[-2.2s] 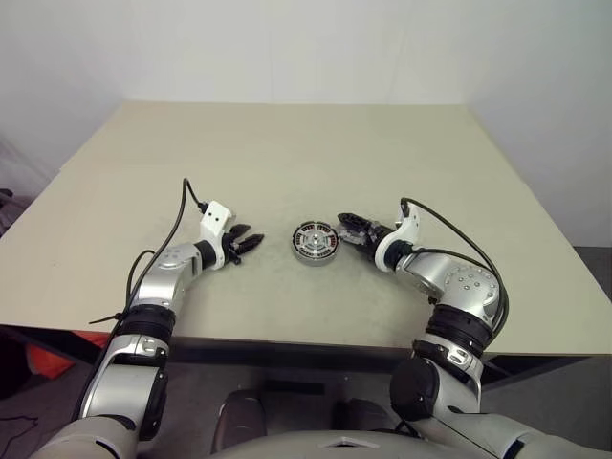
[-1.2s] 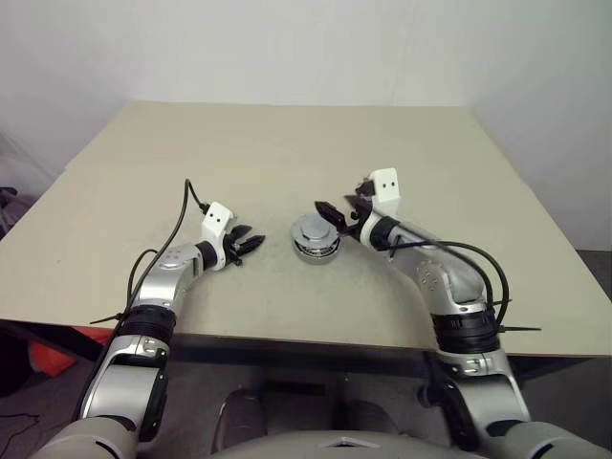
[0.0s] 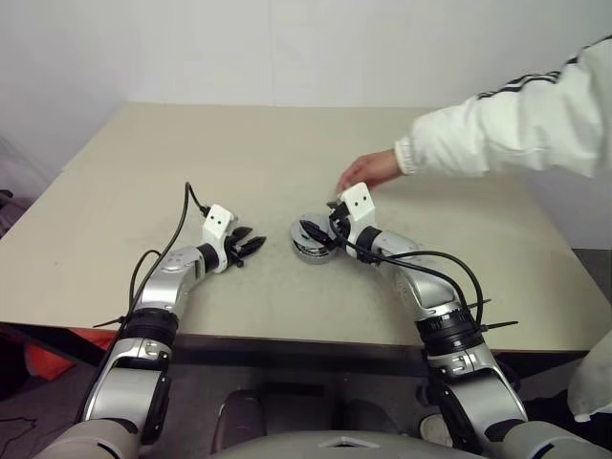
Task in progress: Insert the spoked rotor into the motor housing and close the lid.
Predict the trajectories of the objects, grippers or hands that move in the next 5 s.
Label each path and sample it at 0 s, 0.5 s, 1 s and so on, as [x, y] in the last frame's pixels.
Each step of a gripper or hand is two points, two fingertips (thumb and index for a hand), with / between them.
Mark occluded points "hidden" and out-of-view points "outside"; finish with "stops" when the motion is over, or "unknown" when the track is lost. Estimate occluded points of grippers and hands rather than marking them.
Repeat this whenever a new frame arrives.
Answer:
gray motor lid: [314, 232] [314, 229] [325, 223] [360, 232] [362, 236] [361, 237] [360, 237] [360, 236] [357, 229] [349, 218] [343, 212]
left gripper: [267, 237]/[253, 229] [267, 237]/[253, 229] [267, 237]/[253, 229] [267, 237]/[254, 228] [268, 235]/[254, 227] [268, 237]/[254, 228] [267, 239]/[254, 229] [264, 240]/[250, 230] [263, 239]/[249, 229] [262, 239]/[249, 229] [256, 231]/[241, 222]
right gripper: [299, 221]/[326, 204] [300, 214]/[327, 196] [296, 190]/[326, 169] [305, 178]/[337, 159] [327, 175]/[361, 163] [356, 205]/[374, 208] [365, 232]/[368, 246] [351, 228]/[356, 243] [353, 212]/[355, 231] [341, 189]/[347, 214] [330, 179]/[338, 206]
human hand: [352, 193]/[337, 192] [312, 208]/[299, 210] [330, 206]/[314, 202] [380, 217]/[365, 216] [413, 216]/[393, 214] outside outside outside outside outside outside

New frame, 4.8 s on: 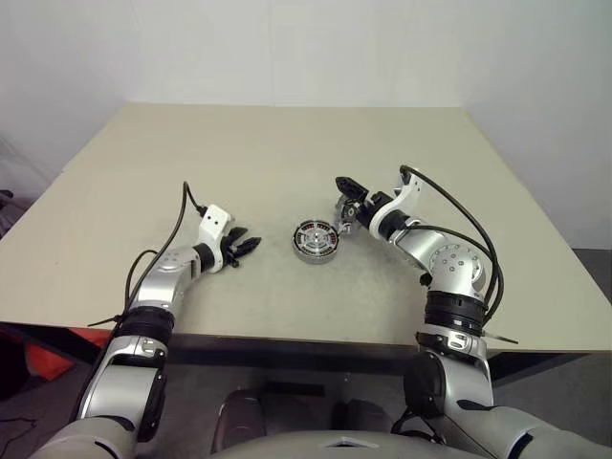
gray motor lid: [345, 213] [338, 209] [317, 228] [315, 229] [315, 229] [316, 229] [317, 232] [319, 235] [321, 237] [322, 239] [323, 229]
left gripper: [262, 238]/[249, 229] [246, 220]/[230, 212] [242, 221]/[228, 214] [246, 225]/[232, 217] stops
right gripper: [336, 178]/[342, 207] [321, 180]/[332, 206] [310, 188]/[326, 210] [303, 216]/[323, 208] [297, 224]/[318, 212] [300, 225]/[319, 213] [303, 229]/[323, 216] [305, 233]/[327, 219] [307, 236]/[330, 221] [308, 242]/[329, 223] [310, 231]/[331, 214]

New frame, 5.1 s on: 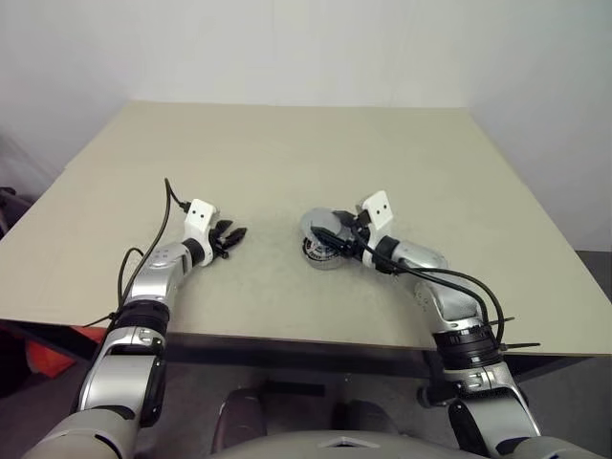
round metal motor housing: [325, 248] [333, 252] [335, 253] [335, 253] [335, 254] [335, 255] stops
gray motor lid: [323, 226] [334, 245] [335, 247] [335, 248] [335, 248] [335, 249] stops
left gripper: [248, 228]/[233, 221] [248, 228]/[233, 221] [248, 229]/[233, 221] [248, 229]/[233, 221] [274, 222]/[260, 218] [308, 213]/[294, 215] [334, 230]/[321, 245] [328, 244]/[319, 256] [329, 247]/[321, 258] [329, 245]/[321, 258] [328, 241]/[319, 256]
right gripper: [310, 227]/[332, 211] [321, 245]/[341, 227] [322, 248]/[341, 229] [322, 250]/[341, 229] [322, 250]/[341, 230] [322, 251]/[341, 231] [323, 251]/[342, 231] [323, 251]/[343, 232] [333, 246]/[359, 226] [360, 236]/[367, 250] [345, 247]/[353, 261]

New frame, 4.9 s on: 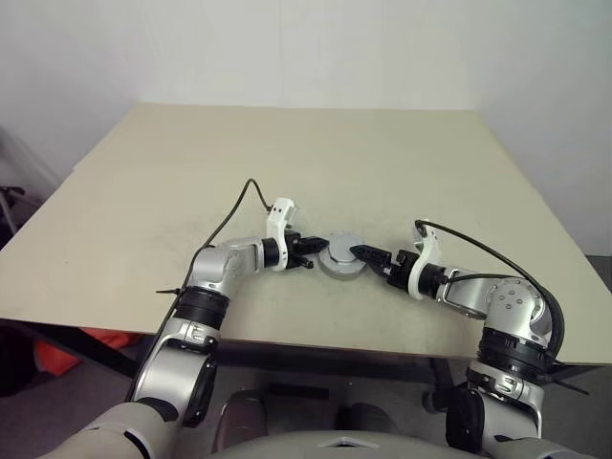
round metal motor housing: [342, 257] [329, 254] [323, 254] [318, 254] [324, 228] [312, 186] [298, 173] [295, 179] [293, 179] [280, 186] [242, 192]
gray motor lid: [342, 251] [329, 249] [323, 249] [318, 249] [324, 223] [312, 181] [298, 167] [295, 173] [293, 174] [280, 182] [242, 189]
left gripper: [330, 243]/[321, 257] [318, 234]/[311, 251] [319, 229]/[311, 245] [320, 225]/[312, 240] [294, 201]/[283, 216] [275, 183]/[273, 196] [285, 173]/[289, 197] [290, 170]/[290, 192] [291, 167]/[290, 188] [280, 176]/[277, 195] [243, 182]/[242, 199]
right gripper: [349, 249]/[357, 262] [329, 240]/[338, 259] [321, 242]/[330, 260] [315, 243]/[323, 260] [323, 215]/[330, 234] [312, 174]/[318, 193] [298, 159]/[306, 181] [294, 164]/[303, 186] [292, 165]/[301, 186] [302, 163]/[317, 185] [311, 170]/[329, 190]

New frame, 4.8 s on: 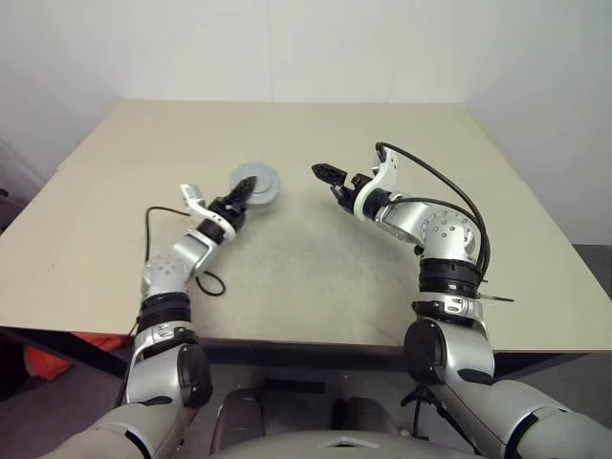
round metal motor housing: [255, 186] [222, 203] [189, 220] [182, 226] [181, 226] stops
gray motor lid: [255, 183] [222, 200] [189, 217] [182, 222] [181, 222] stops
left gripper: [256, 176]/[255, 193] [222, 191]/[223, 208] [188, 206]/[190, 223] [197, 204]/[193, 221] [226, 203]/[207, 203] [255, 210]/[229, 197] [282, 226]/[258, 205] [288, 228]/[264, 207] [288, 231]/[263, 211] [290, 227]/[265, 207] [293, 222]/[267, 203]
right gripper: [312, 167]/[330, 188] [309, 173]/[327, 193] [307, 179]/[325, 198] [318, 183]/[338, 192] [338, 189]/[362, 181] [354, 201]/[379, 182] [361, 219]/[384, 195] [359, 220]/[382, 196] stops

